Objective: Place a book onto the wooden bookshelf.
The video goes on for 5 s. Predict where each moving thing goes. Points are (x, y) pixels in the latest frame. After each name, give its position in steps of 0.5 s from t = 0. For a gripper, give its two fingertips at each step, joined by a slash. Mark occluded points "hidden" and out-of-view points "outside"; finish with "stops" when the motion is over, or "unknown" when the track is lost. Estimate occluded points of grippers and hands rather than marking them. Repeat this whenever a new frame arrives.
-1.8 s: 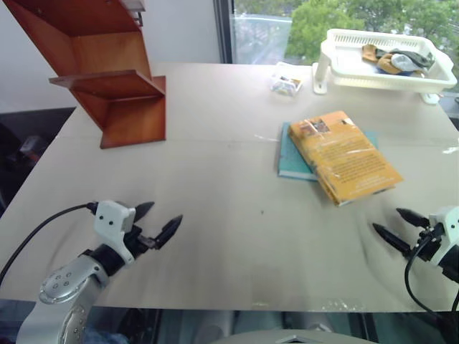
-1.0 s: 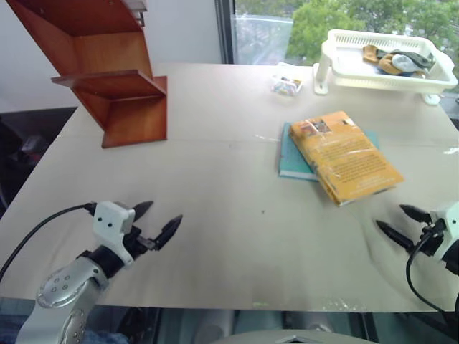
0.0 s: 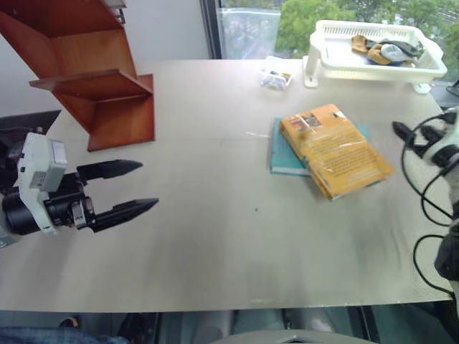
orange book: (334, 150) (320, 151) (309, 152) (300, 158) (291, 163) (271, 184) (267, 186) (260, 187) (236, 185) (232, 184) (232, 183)
teal book: (321, 148) (320, 146) (318, 146) (307, 152) (296, 158) (279, 177) (275, 178) (276, 180) (278, 179) (281, 178) (282, 178)
left gripper: (143, 165)/(159, 199) (135, 170)/(154, 205) (130, 174)/(151, 209) (131, 175)/(152, 211) (133, 177)/(153, 213) (145, 175)/(162, 211) (150, 174)/(166, 209) (143, 176)/(159, 211) (134, 180)/(151, 214) (132, 180)/(151, 202) (159, 178)/(169, 182)
right gripper: (392, 123)/(420, 125) (356, 126)/(381, 124) (333, 129)/(357, 124) (327, 136)/(352, 132) (321, 143)/(347, 139) (308, 170)/(332, 173) (318, 162)/(343, 161) (302, 178)/(321, 157) (275, 181)/(291, 155) (291, 178)/(309, 152) (308, 186)/(325, 157)

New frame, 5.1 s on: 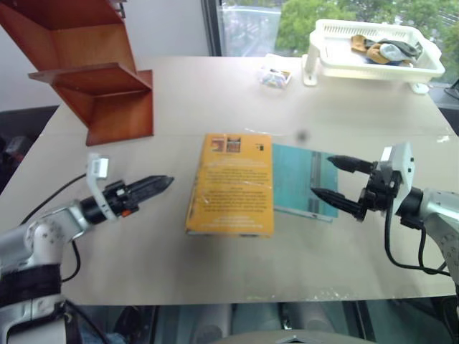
orange book: (232, 183) (232, 183) (227, 179) (223, 175) (227, 93) (173, 41) (117, 3) (81, 29) (70, 39) (75, 40) (88, 44)
left gripper: (167, 177)/(174, 178) (200, 188)/(210, 177) (194, 189)/(203, 179) (187, 190)/(196, 182) (191, 108)/(199, 116) (135, 41)/(142, 56) (95, 0)/(102, 0) (68, 16)/(76, 37) (59, 27)/(66, 48) (65, 29)/(72, 49) (83, 31)/(90, 52)
right gripper: (310, 188)/(326, 158) (318, 214)/(327, 175) (326, 212)/(335, 172) (334, 209)/(342, 168) (387, 170)/(385, 134) (409, 137)/(392, 103) (401, 133)/(378, 95) (403, 131)/(382, 92) (401, 135)/(382, 96) (402, 135)/(385, 96) (403, 131)/(388, 94)

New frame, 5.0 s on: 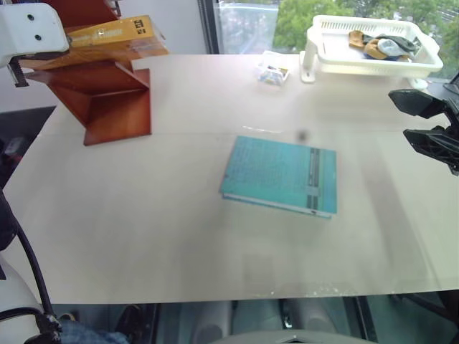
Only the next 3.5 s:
orange book: (88, 44) (82, 47) (88, 52) (97, 52) (100, 52) (91, 54) (95, 52) (101, 54)
left gripper: (83, 31)/(90, 52) (77, 32)/(84, 56) (58, 25)/(77, 64) (154, 56)/(175, 88) (183, 65)/(224, 74) (153, 42)/(199, 40) (162, 52)/(210, 53) (191, 149)/(216, 157)
right gripper: (403, 131)/(388, 94) (404, 130)/(391, 92) (405, 129)/(393, 91) (407, 127)/(396, 90) (399, 136)/(393, 102) (402, 140)/(398, 106) (405, 139)/(402, 106) (371, 190)/(374, 162)

